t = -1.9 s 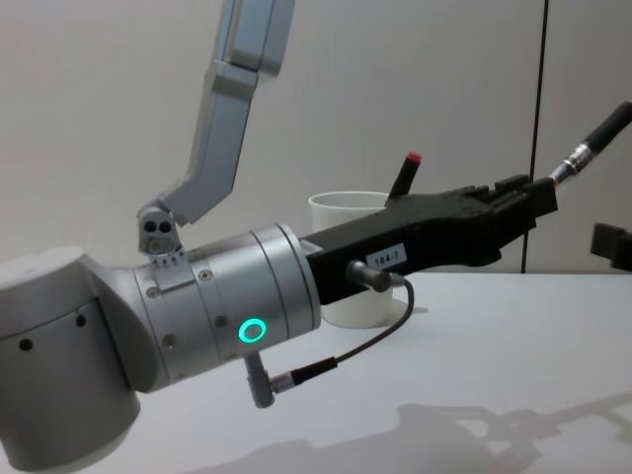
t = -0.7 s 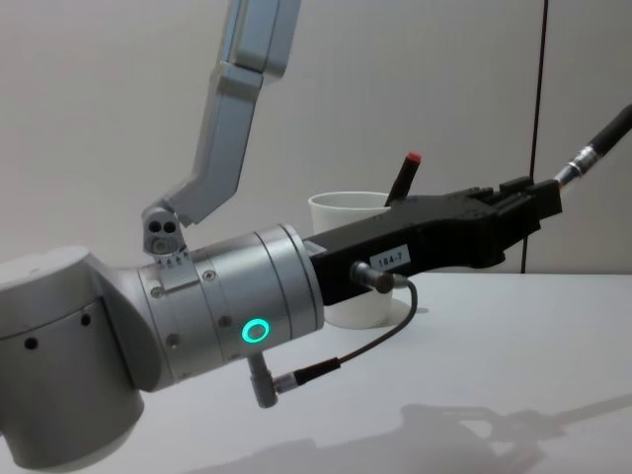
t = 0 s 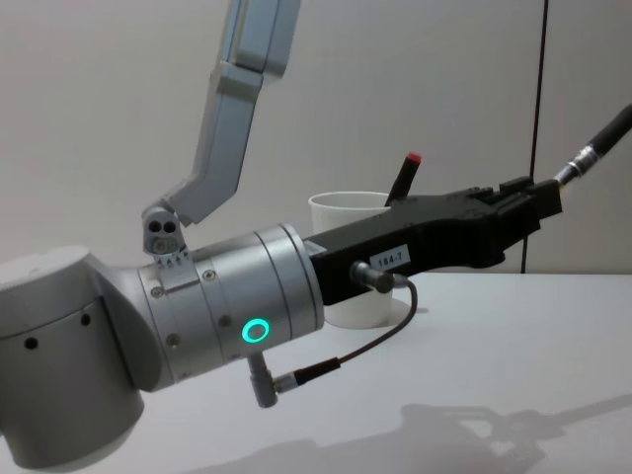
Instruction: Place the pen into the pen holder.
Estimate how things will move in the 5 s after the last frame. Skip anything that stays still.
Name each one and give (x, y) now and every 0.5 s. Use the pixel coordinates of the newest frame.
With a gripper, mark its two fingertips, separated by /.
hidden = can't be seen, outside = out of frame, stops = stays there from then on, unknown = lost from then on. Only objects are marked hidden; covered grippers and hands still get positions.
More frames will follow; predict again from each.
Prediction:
black pen with silver band: (570, 175) (570, 175) (570, 175) (570, 175) (570, 175) (569, 174) (570, 176) (571, 178) (571, 178) (576, 179) (597, 174)
left gripper: (528, 190)/(553, 197) (528, 190)/(553, 197) (528, 190)/(553, 197) (528, 190)/(553, 197) (528, 190)/(553, 197) (528, 190)/(553, 197) (528, 190)/(553, 197) (525, 189)/(563, 197) (512, 189)/(582, 198) (501, 189)/(595, 200) (501, 189)/(595, 200)
right gripper: outside (630, 54)/(630, 159) (614, 60)/(616, 166) (585, 71)/(591, 175) (568, 85)/(579, 178) (564, 106)/(574, 167) (568, 123)/(573, 154) (571, 128)/(574, 150) (571, 128)/(574, 150) (575, 129)/(579, 151) (600, 118)/(606, 138)

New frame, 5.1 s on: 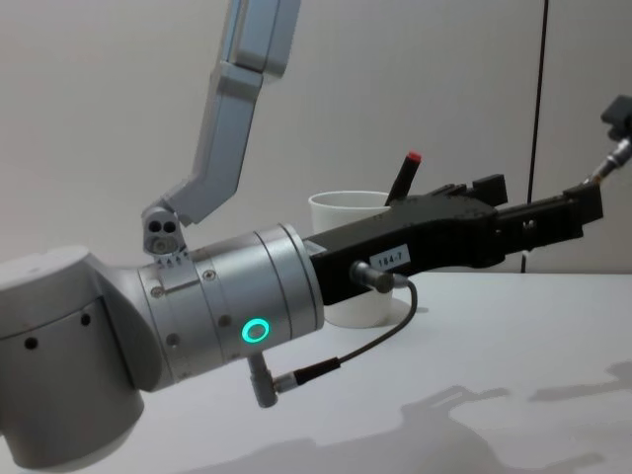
black pen with silver band: (602, 173) (567, 114) (508, 91) (455, 77) (428, 103) (400, 128) (381, 188) (376, 233) stops
right gripper: (606, 115)/(612, 134) (576, 48)/(584, 65) (510, 22)/(523, 36) (450, 5)/(468, 17) (416, 33)/(436, 40) (382, 60)/(404, 63) (353, 78)/(390, 78) (338, 79)/(403, 80) (352, 65)/(428, 70) (394, 43)/(470, 51) (443, 24)/(521, 31)

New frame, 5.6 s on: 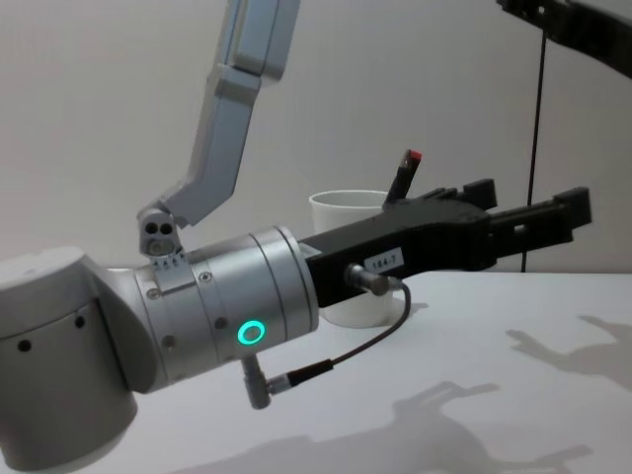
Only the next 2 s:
left gripper: (491, 193)/(585, 205) (417, 208)/(506, 227) (341, 214)/(427, 238) (266, 208)/(350, 236) (208, 195)/(294, 227)
right gripper: (502, 0)/(583, 7) (515, 85)/(600, 89) (532, 172)/(621, 168) (544, 222)/(630, 217) (544, 223)/(630, 218)

